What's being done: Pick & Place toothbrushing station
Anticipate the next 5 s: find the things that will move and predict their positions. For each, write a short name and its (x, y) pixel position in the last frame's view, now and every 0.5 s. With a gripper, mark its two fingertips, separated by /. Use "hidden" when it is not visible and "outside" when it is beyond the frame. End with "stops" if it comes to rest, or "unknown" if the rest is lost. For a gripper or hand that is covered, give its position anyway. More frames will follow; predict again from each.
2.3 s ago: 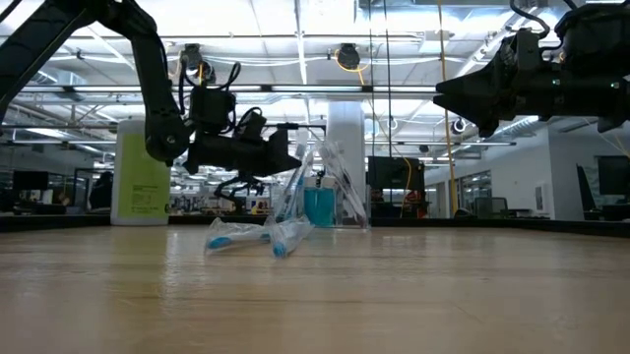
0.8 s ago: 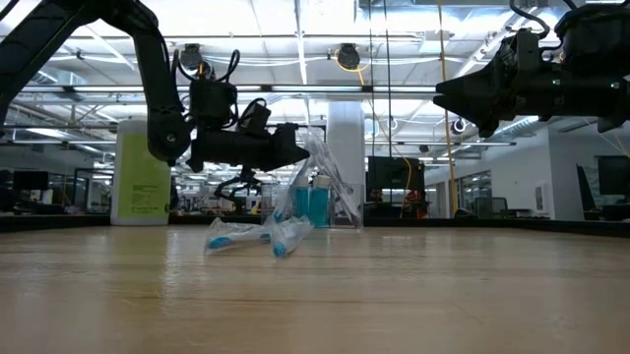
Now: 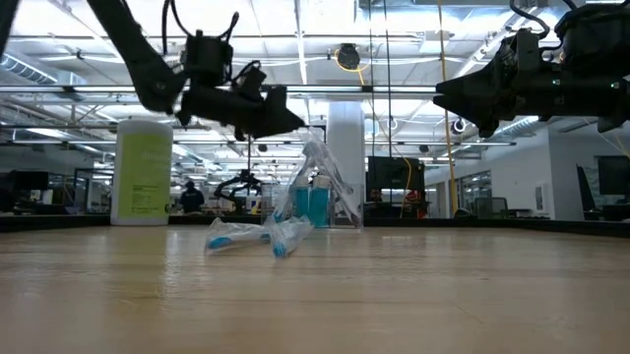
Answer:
wrapped blue and white toothbrush: (240, 235) (240, 235) (240, 235) (240, 235) (236, 235) (231, 235) (217, 234) (201, 234) (185, 233) (170, 234) (159, 234)
wrapped blue and white toothbrush: (289, 236) (289, 236) (289, 236) (289, 236) (280, 237) (271, 239) (255, 238) (237, 237) (219, 236) (223, 237) (225, 237)
robot's left gripper: (295, 128)/(305, 122) (287, 89)/(288, 72) (268, 105)/(270, 81) (265, 181)/(277, 169) (270, 215)/(286, 206) (264, 237)/(280, 237) (222, 216)/(236, 224) (217, 207)/(234, 215) (211, 221)/(232, 226) (208, 225)/(229, 230) (234, 233)/(253, 231)

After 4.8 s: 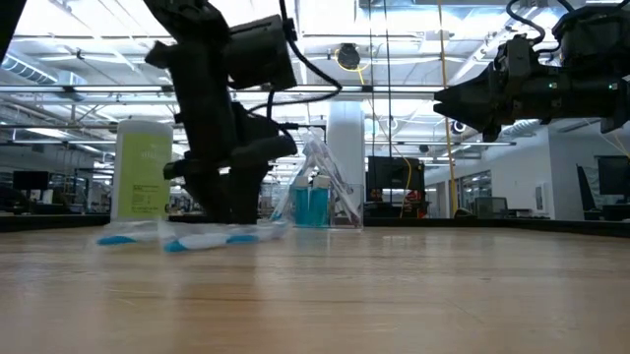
wrapped blue and white toothbrush: (160, 234) (157, 234) (154, 234) (152, 234) (151, 235) (151, 235) (155, 234) (220, 128) (260, 142) (269, 111) (276, 139)
robot's left gripper: (226, 229)/(246, 230) (236, 232)/(253, 229) (220, 214)/(237, 214) (214, 222)/(234, 224) (216, 235)/(237, 235) (207, 262)/(226, 266) (217, 257)/(218, 257) (253, 120)/(254, 120) (279, 118)/(279, 118) (272, 90)/(272, 90) (278, 117)/(278, 116)

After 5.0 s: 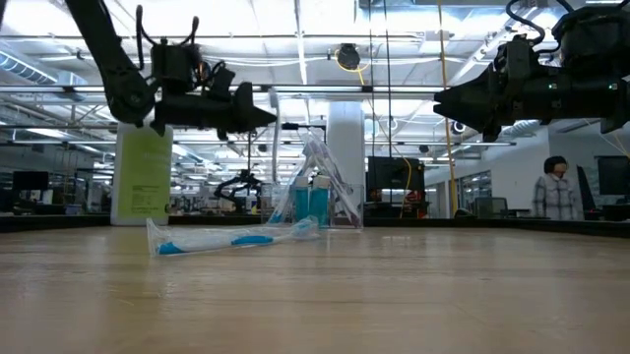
wrapped blue and white toothbrush: (276, 139) (276, 162) (275, 179) (274, 183) (274, 183) (277, 182) stops
wrapped blue and white toothbrush: (234, 238) (234, 238) (234, 238) (234, 238) (234, 238) (234, 238) (234, 238) (234, 238) (234, 238) (233, 236) (234, 196)
robot's left gripper: (278, 117)/(278, 116) (281, 141)/(281, 141) (278, 159)/(278, 159) (276, 169)/(277, 169) (271, 172)/(277, 169) (268, 151)/(283, 144) (284, 127)/(293, 113) (276, 181)/(289, 172) (272, 246)/(292, 248) (270, 253)/(279, 255) (273, 242)/(273, 242)

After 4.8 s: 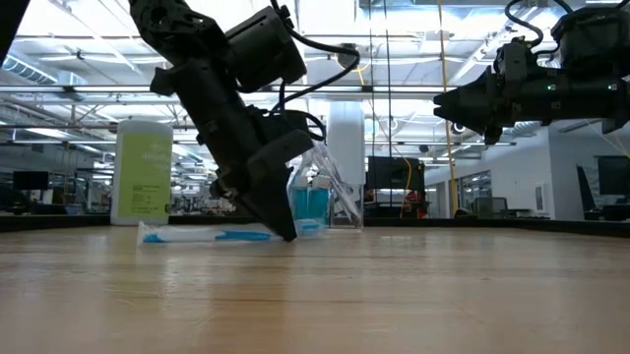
wrapped blue and white toothbrush: (230, 233) (239, 141) (251, 111) (265, 122) (279, 133) (285, 161) (285, 178) stops
robot's left gripper: (270, 258)/(271, 258) (291, 145)/(291, 145) (291, 74)/(291, 74) (278, 79)/(278, 79) (287, 97)/(287, 97) (297, 129)/(297, 129) (299, 149)/(299, 149) (303, 157)/(303, 157) (302, 160)/(303, 159) (298, 154)/(308, 146) (274, 145)/(288, 138)

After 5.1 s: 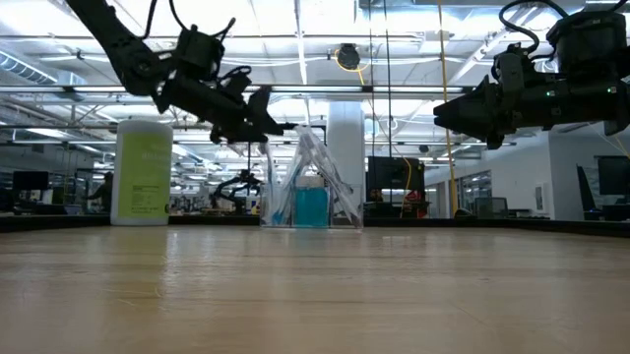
robot's left gripper: (270, 139)/(284, 132) (229, 126)/(240, 118) (178, 85)/(172, 68) (150, 94)/(138, 77) (162, 107)/(149, 89) (162, 100)/(145, 83) stops
robot's right gripper: (433, 112)/(434, 121) (437, 92)/(435, 104) (462, 53)/(454, 67) (479, 57)/(471, 69) (481, 77)/(476, 86) (480, 81)/(475, 92) stops

